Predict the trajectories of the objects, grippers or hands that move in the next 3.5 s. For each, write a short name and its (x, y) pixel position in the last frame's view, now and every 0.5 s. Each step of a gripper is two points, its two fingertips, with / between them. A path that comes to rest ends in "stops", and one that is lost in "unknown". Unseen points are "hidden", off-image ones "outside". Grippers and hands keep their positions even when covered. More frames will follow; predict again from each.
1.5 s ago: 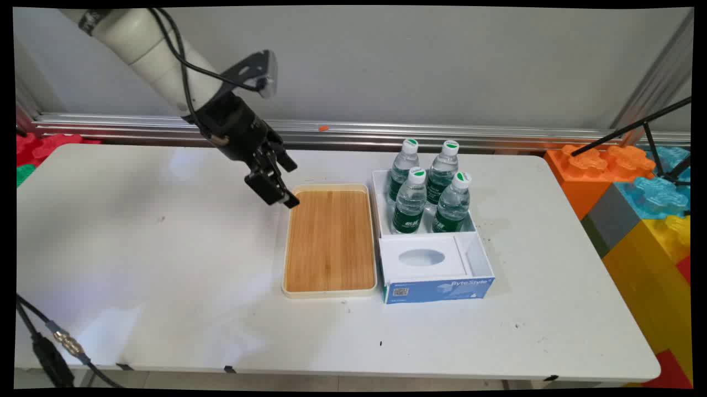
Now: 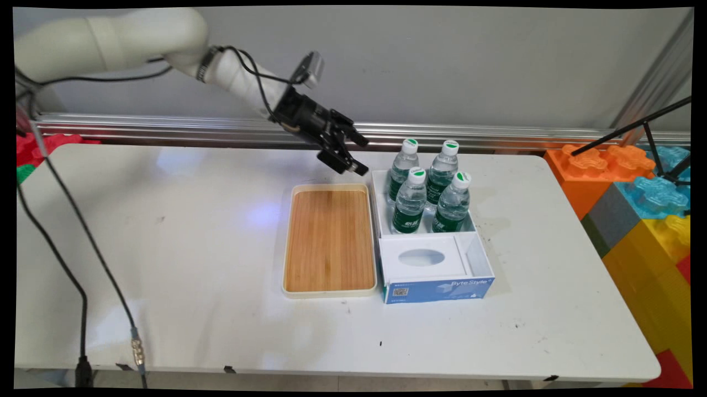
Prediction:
water bottle with green label: (402, 175) (402, 175) (403, 174) (404, 164) (403, 152) (381, 154) (360, 155) (344, 157)
black robot gripper: (363, 171)/(365, 142) (389, 179)/(392, 152) (400, 181)/(402, 155) (406, 173)/(406, 147) (407, 163)/(405, 138) (385, 164)/(384, 139) (364, 166)/(363, 139) (347, 167)/(346, 140)

